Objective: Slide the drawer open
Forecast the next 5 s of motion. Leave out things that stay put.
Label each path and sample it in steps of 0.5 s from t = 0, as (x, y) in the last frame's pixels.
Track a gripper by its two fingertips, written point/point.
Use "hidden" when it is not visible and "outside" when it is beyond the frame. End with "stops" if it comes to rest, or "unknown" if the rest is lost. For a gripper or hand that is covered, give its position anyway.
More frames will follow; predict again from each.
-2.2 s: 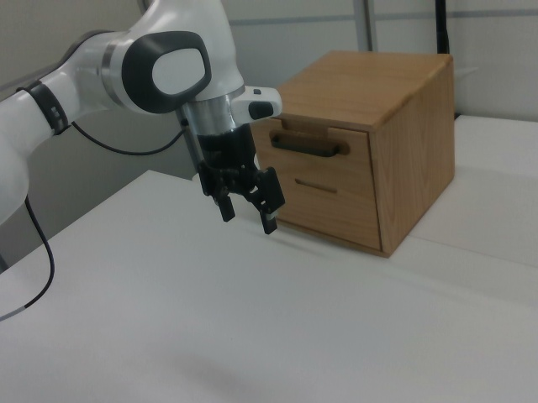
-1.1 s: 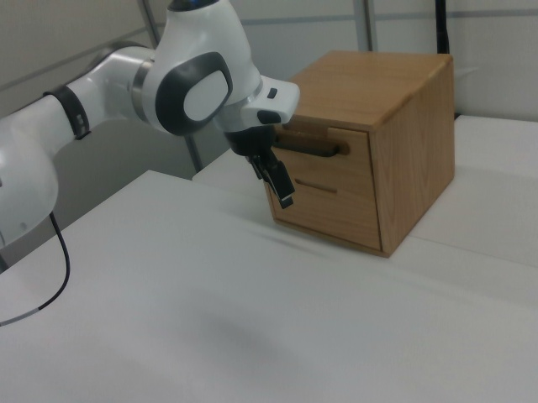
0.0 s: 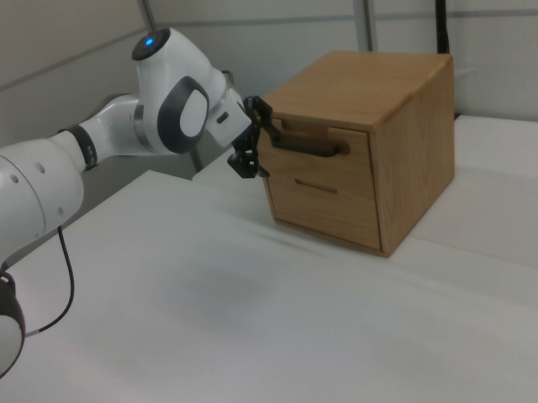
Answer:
wooden drawer with black handle: (318, 155) (318, 155) (318, 155) (317, 156) (316, 157) (309, 167) (303, 175) (297, 183) (291, 191) (287, 195) (282, 198)
gripper: (271, 175)/(281, 137) (287, 169)/(296, 131) (303, 172)/(307, 148) (304, 160)/(306, 152) (305, 160)/(306, 156) (294, 170)/(295, 166) (284, 186)/(285, 183) (260, 207)/(262, 204) (250, 216)/(251, 212) (236, 225)/(238, 221) (211, 207)/(218, 184)

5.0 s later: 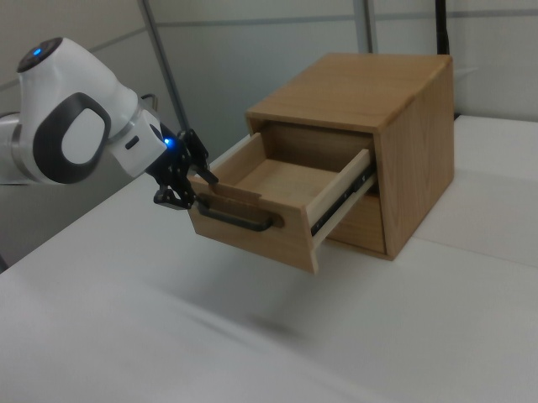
gripper: (211, 207)/(218, 184) (207, 216)/(217, 174) (181, 221)/(168, 193) (192, 234)/(157, 220) (199, 232)/(161, 220) (198, 235)/(161, 222) (198, 229)/(160, 216) stops

